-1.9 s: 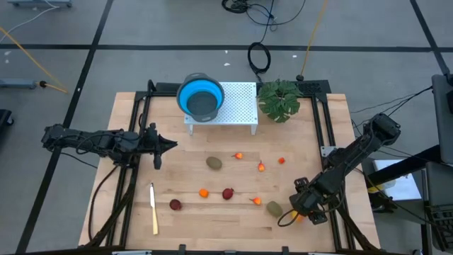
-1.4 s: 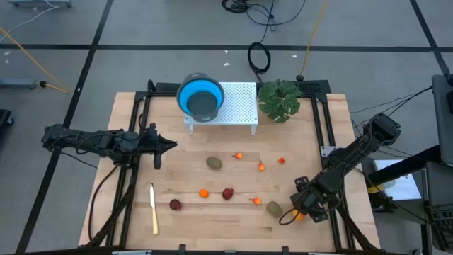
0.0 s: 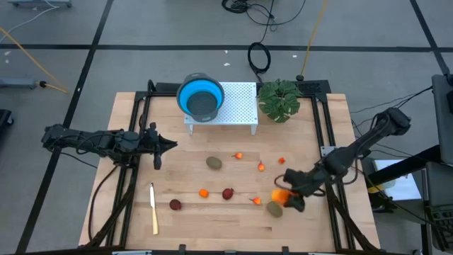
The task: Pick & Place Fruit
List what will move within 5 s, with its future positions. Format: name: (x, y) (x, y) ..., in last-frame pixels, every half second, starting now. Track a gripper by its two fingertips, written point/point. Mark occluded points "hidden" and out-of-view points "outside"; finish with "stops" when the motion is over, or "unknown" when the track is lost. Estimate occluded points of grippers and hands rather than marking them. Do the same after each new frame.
red-yellow mango: (282, 196) (263, 166) (256, 140) (256, 132) (253, 129) (246, 131) (241, 132) stops
robot's left gripper: (178, 144)/(178, 145) (178, 144)/(178, 145) (178, 144)/(178, 144) (180, 143)/(180, 143) (182, 131)/(182, 137) (193, 125)/(194, 137) (217, 128)/(220, 142) (232, 129)/(236, 143) (236, 128)/(240, 142) stops
robot's right gripper: (283, 205)/(286, 196) (259, 174)/(262, 166) (251, 147)/(253, 137) (251, 138)/(256, 124) (249, 134)/(255, 121) (238, 138)/(245, 125) (236, 136)/(244, 123) (236, 136)/(244, 123) (236, 139)/(243, 126) stops

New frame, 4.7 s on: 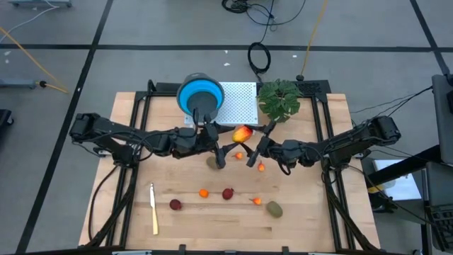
red-yellow mango: (243, 134) (242, 133) (242, 133) (242, 134) (242, 134) (240, 131) (225, 115) (213, 101) (208, 92) (199, 87) (196, 91)
robot's left gripper: (236, 127)/(241, 141) (237, 127)/(242, 140) (237, 123)/(243, 138) (242, 126)/(246, 141) (242, 128)/(246, 139) (240, 124)/(244, 136) (224, 106)/(230, 116) (209, 95)/(216, 102) (207, 86)/(213, 90) (195, 83)/(202, 82) (192, 90)/(199, 89)
robot's right gripper: (237, 140)/(244, 127) (237, 139)/(244, 126) (237, 139)/(244, 126) (237, 141)/(244, 127) (237, 141)/(244, 128) (236, 145)/(245, 130) (241, 148)/(249, 134) (249, 145)/(254, 138) (253, 146)/(253, 146) stops

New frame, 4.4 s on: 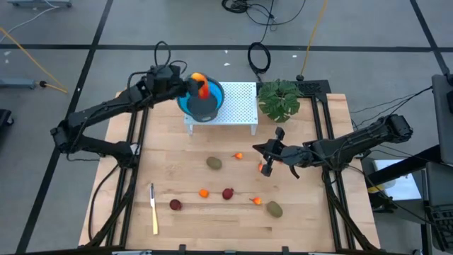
red-yellow mango: (200, 86) (195, 91) (198, 92) (200, 93) (199, 92) (197, 92) (200, 96) (201, 99) stops
robot's left gripper: (197, 82)/(204, 82) (192, 88)/(199, 87) (197, 87)/(203, 87) (199, 88)/(206, 91) (201, 90)/(208, 95) (198, 86)/(204, 94) (202, 89)/(205, 99) (203, 93)/(205, 104) (204, 94)/(206, 106) (201, 89)/(204, 102) (195, 94)/(200, 104)

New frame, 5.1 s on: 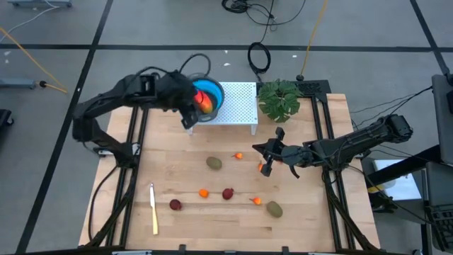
robot's left gripper: (194, 100)/(199, 109) (201, 135)/(203, 140) (215, 162)/(215, 163) (222, 173)/(222, 173) (219, 162)/(219, 170) (217, 158)/(216, 173) (214, 155)/(212, 169) (213, 154)/(211, 168) (214, 158)/(212, 168) (213, 160)/(212, 169) (215, 151)/(216, 162)
robot's right gripper: (253, 146)/(253, 146) (253, 153)/(253, 153) (258, 163)/(258, 163) (274, 161)/(274, 161) (280, 158)/(280, 158) stops

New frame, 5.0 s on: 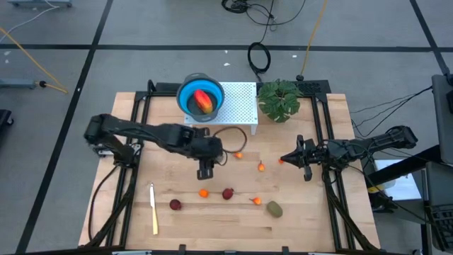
brown kiwi: hidden (218, 136) (208, 99) (200, 95) hidden hidden hidden hidden hidden hidden hidden
robot's left gripper: (215, 151)/(216, 162) (218, 130)/(222, 140) (205, 100)/(213, 103) (197, 90)/(204, 99) (192, 88)/(194, 99) (196, 91)/(196, 102) (196, 95)/(194, 104) (196, 97)/(193, 106) (196, 97)/(193, 108) (190, 83)/(187, 97) (194, 103)/(198, 115)

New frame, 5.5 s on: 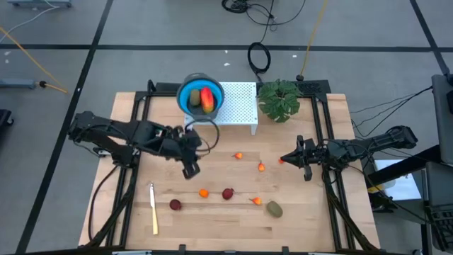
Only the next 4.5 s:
robot's left gripper: (198, 151)/(200, 157) (178, 170)/(181, 174) (158, 173)/(162, 176) (163, 182)/(167, 186) (161, 187)/(174, 195) (163, 200)/(179, 205) (169, 202)/(183, 209) (171, 200)/(185, 207) (173, 201)/(183, 206) (177, 197)/(186, 203)

